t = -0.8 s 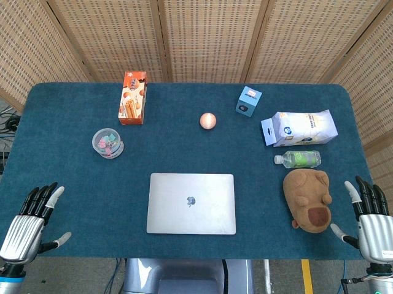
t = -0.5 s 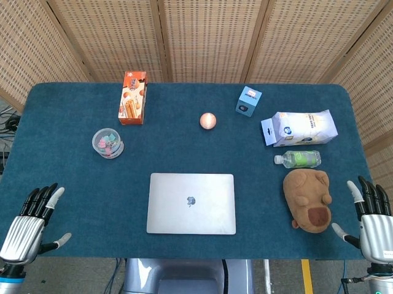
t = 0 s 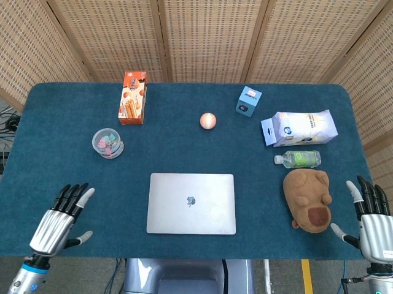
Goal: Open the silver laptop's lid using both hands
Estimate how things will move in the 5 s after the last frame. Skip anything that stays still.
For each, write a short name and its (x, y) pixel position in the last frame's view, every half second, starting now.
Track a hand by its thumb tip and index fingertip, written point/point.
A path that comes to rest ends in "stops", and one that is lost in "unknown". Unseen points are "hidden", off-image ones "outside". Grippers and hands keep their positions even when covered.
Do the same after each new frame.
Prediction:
silver laptop: (192, 203) (192, 203) (192, 203) (192, 203) (192, 203) (192, 203) (192, 202) (194, 196) (197, 186) (198, 182) (197, 181)
left robot hand: (91, 233)/(93, 190) (136, 242)/(158, 213) (168, 244)/(199, 222) (183, 240)/(214, 220) (188, 238)/(219, 217) (190, 237)/(221, 215) (191, 235)/(222, 214) (192, 228)/(221, 210) (196, 211)/(224, 193) (196, 199)/(223, 178) (194, 194)/(220, 172)
right robot hand: (332, 225)/(348, 182) (331, 224)/(347, 181) (331, 223)/(346, 180) (332, 223)/(347, 179) (333, 223)/(348, 179) (333, 222)/(349, 179) (333, 222)/(350, 179) (333, 222)/(351, 179) (333, 222)/(349, 178) (329, 221)/(342, 177) (307, 217)/(305, 177)

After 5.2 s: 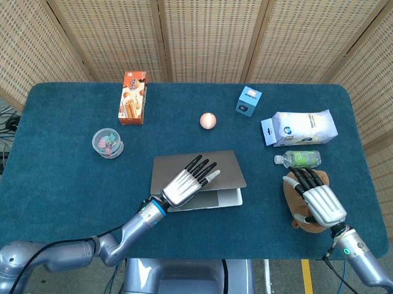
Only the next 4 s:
silver laptop: (197, 181) (196, 181) (196, 181) (196, 181) (196, 181) (195, 181) (195, 173) (194, 166) (194, 166)
left robot hand: (193, 193)/(219, 171) (190, 187)/(218, 167) (190, 186)/(217, 165) (192, 186)/(219, 165) (190, 182)/(217, 161) (191, 165)/(216, 144) (190, 145)/(212, 122) (192, 130)/(211, 106) (195, 133)/(217, 110)
right robot hand: (295, 216)/(284, 178) (276, 215)/(257, 196) (259, 219)/(239, 202) (243, 219)/(224, 203) (238, 218)/(220, 205) (237, 219)/(220, 206) (237, 219)/(220, 207) (237, 219)/(220, 207) (238, 217)/(219, 202)

